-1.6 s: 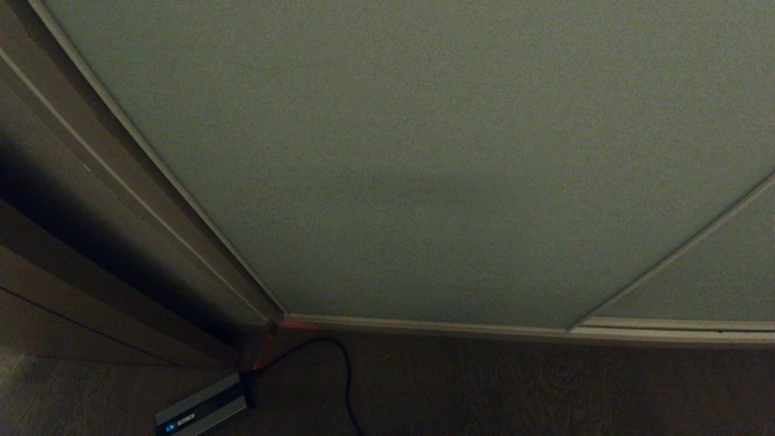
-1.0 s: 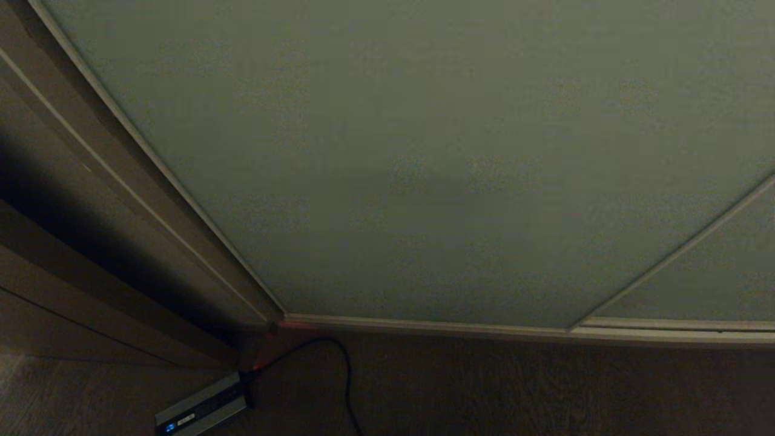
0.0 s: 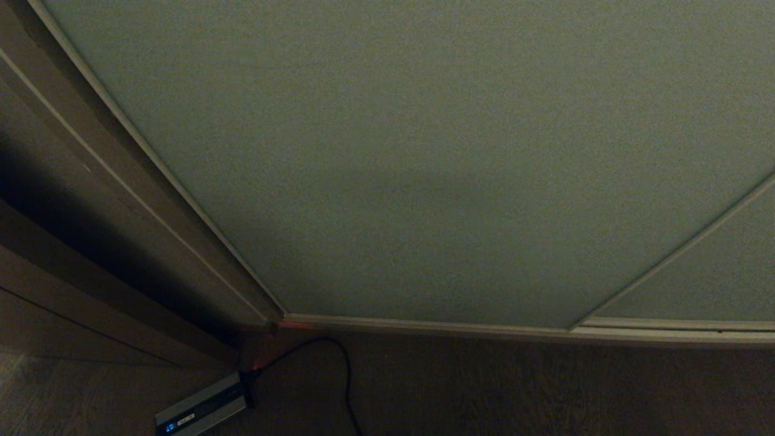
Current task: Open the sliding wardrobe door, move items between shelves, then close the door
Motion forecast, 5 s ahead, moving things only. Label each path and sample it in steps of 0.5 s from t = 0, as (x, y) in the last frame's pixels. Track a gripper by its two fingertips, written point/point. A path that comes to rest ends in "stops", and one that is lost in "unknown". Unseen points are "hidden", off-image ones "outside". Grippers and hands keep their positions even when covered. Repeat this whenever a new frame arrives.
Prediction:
pale green sliding wardrobe door: (424, 143) (424, 143) (424, 143) (424, 143) (427, 143) (438, 144) (448, 145) (471, 147) (522, 152) (567, 158) (606, 163)

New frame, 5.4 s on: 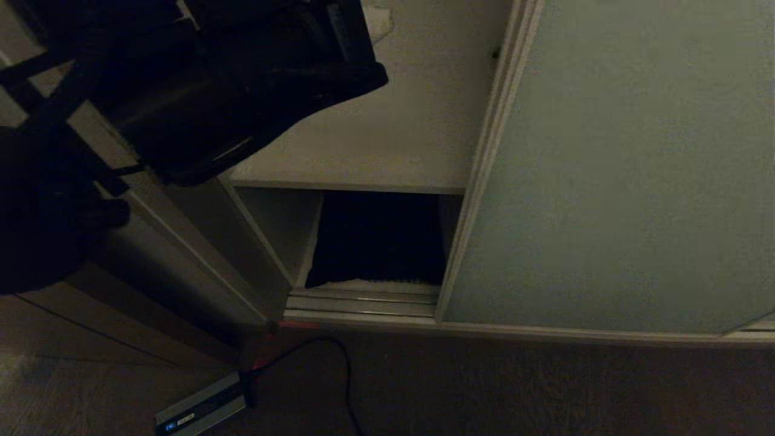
pale green sliding wardrobe door: (633, 171) (658, 181) (670, 194) (682, 208) (692, 221) (697, 237) (700, 244) (701, 247) (702, 249) (706, 255) (710, 255)
black and houndstooth cushion: (379, 230) (379, 230) (379, 230) (379, 230) (379, 230) (379, 230) (379, 230) (379, 230) (379, 227) (377, 208) (376, 187)

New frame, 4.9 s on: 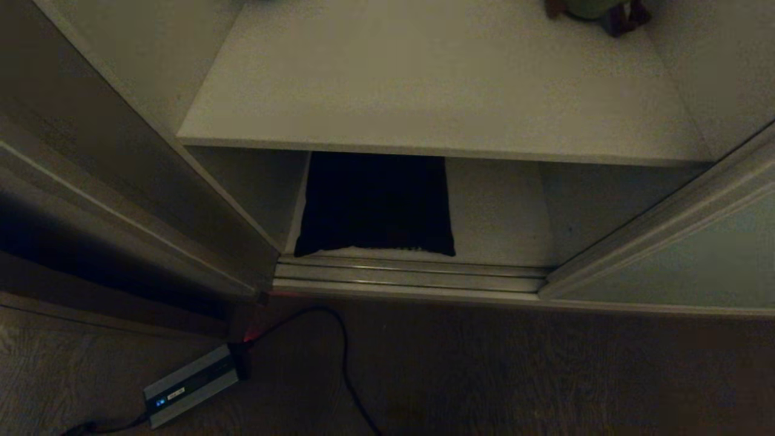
pale green sliding wardrobe door: (710, 256) (713, 253) (716, 249) (716, 245) (714, 242) (713, 239) stops
black and houndstooth cushion: (377, 190) (374, 168) (371, 144) (367, 115) (364, 91) (361, 75) (359, 60) stops
left gripper: outside outside outside outside outside outside outside (0, 317)/(77, 395) (57, 251)/(195, 352) (120, 203)/(242, 294) (184, 159)/(276, 234)

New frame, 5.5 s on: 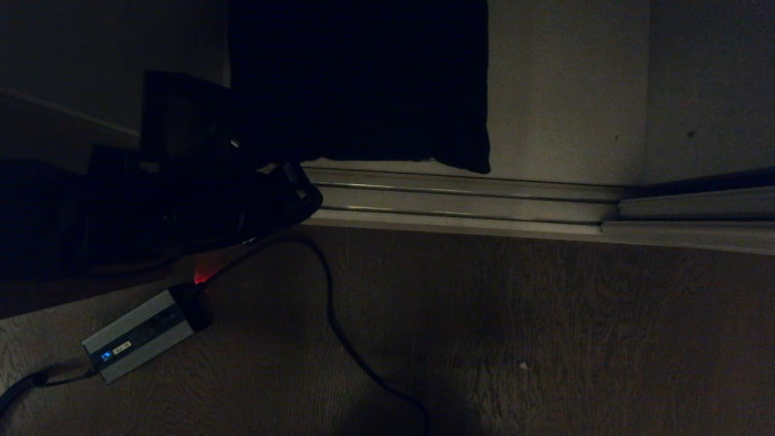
black and houndstooth cushion: (358, 58) (358, 58) (359, 56) (366, 44) (366, 43) (368, 38) (371, 29) (371, 30) (371, 30) (380, 31) (392, 33)
left gripper: (252, 111)/(312, 170) (275, 111)/(322, 162) (291, 100)/(332, 150) (307, 79)/(354, 129) (306, 77)/(355, 127) (304, 69)/(358, 118) (305, 56)/(362, 100) (311, 67)/(356, 104) (317, 83)/(339, 102) (325, 90)/(339, 103) (328, 89)/(342, 102)

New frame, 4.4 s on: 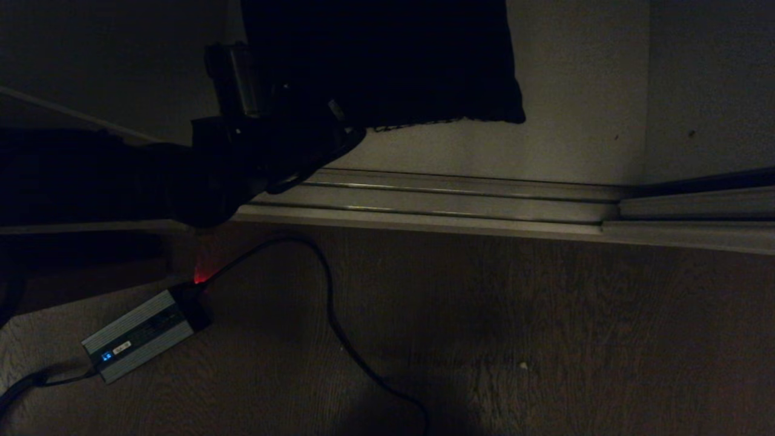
pale green sliding wardrobe door: (712, 236) (712, 236) (712, 236) (712, 236) (713, 222) (715, 205) (717, 188) (716, 185) (716, 185) (713, 193) (710, 200)
black and houndstooth cushion: (378, 31) (390, 30) (397, 44) (401, 44) (402, 46) (402, 50) (402, 53) (406, 62) (411, 71) (420, 130) (422, 158)
left gripper: (325, 92)/(338, 104) (327, 85)/(342, 98) (331, 104)/(345, 119) (333, 102)/(347, 117) (333, 104)/(348, 118) (334, 106)/(348, 121) (334, 109)/(349, 123) (335, 116)/(349, 130) (335, 124)/(350, 138) (334, 145)/(348, 160) (327, 150)/(341, 166)

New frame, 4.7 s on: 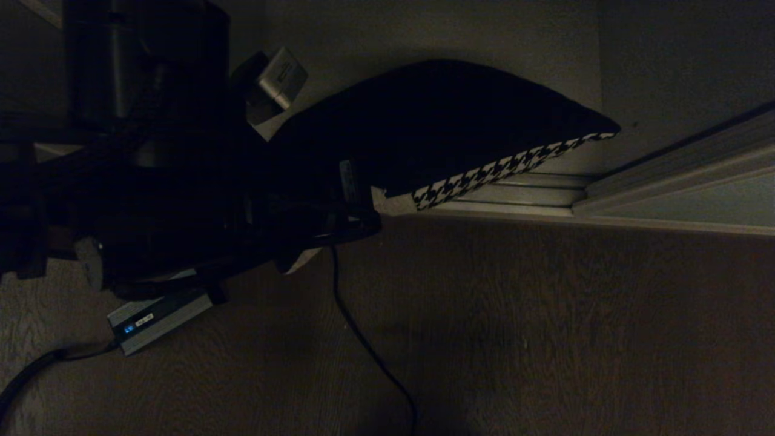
pale green sliding wardrobe door: (712, 196) (709, 202) (705, 208) (702, 209) (699, 207) (698, 205) (698, 204) (697, 203) (697, 203) (698, 215) (700, 230)
black and houndstooth cushion: (424, 151) (421, 162) (418, 172) (408, 162) (383, 145) (367, 126) (354, 106) (339, 91) (343, 63) (365, 53) (392, 51)
left gripper: (333, 153)/(348, 168) (324, 149)/(338, 166) (316, 145)/(328, 163) (300, 117)/(313, 137) (281, 63)/(295, 85) (269, 30)/(284, 44) (259, 6)/(276, 9) outside outside outside outside

